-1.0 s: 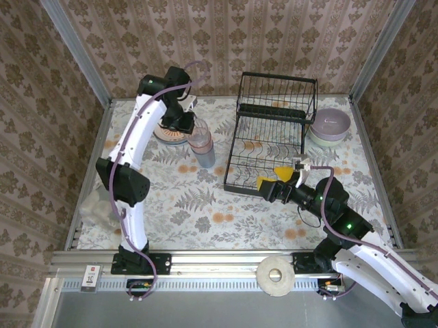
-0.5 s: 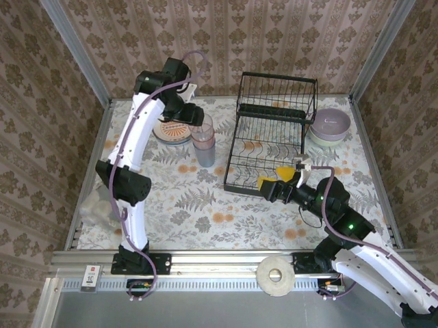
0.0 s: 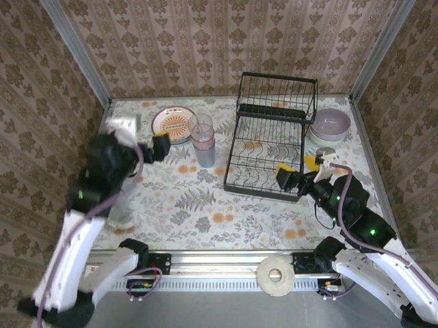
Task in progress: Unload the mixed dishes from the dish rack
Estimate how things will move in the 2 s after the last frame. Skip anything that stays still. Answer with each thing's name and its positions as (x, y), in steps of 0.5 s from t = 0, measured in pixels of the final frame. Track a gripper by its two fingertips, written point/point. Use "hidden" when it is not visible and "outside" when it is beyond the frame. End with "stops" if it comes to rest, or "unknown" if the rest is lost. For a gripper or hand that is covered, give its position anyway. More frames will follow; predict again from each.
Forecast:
robot's left gripper: (137, 129)/(166, 132) (123, 166)/(149, 162) (126, 157)/(150, 154) (128, 155)/(153, 153) (128, 155)/(153, 153)
robot's right gripper: (279, 164)/(304, 158) (315, 162)/(342, 170) (315, 164)/(340, 171) (310, 152)/(334, 157) (297, 153)/(320, 155)

